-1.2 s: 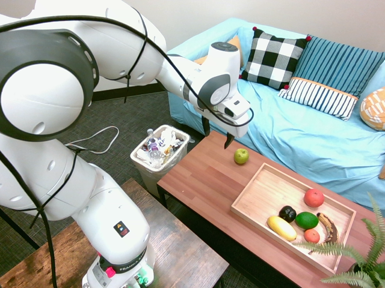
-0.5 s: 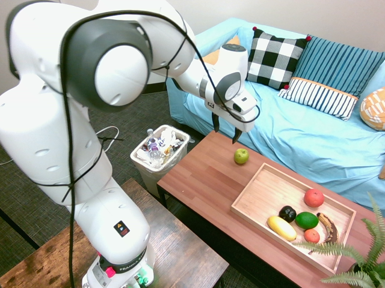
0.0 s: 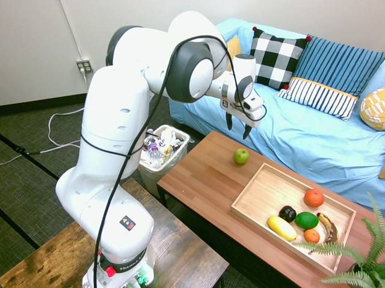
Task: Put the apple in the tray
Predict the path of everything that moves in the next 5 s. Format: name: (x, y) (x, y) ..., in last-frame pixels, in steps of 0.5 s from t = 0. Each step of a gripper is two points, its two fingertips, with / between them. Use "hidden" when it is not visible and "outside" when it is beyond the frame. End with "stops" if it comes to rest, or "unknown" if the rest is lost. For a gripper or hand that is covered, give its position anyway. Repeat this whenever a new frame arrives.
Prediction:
green apple: (241, 156) (241, 156) (241, 156) (241, 156) (246, 154) (261, 160) (272, 173) (274, 185) (271, 190) (269, 192) (268, 193)
gripper: (245, 137)/(232, 128) (247, 149)/(235, 141) (244, 159)/(233, 150) (245, 161)/(234, 152) (248, 160)/(239, 152) (268, 157)/(259, 148) (275, 180)/(266, 170) (276, 192)/(268, 181) (273, 195)/(265, 183) (271, 197)/(263, 186) (272, 199)/(262, 185)

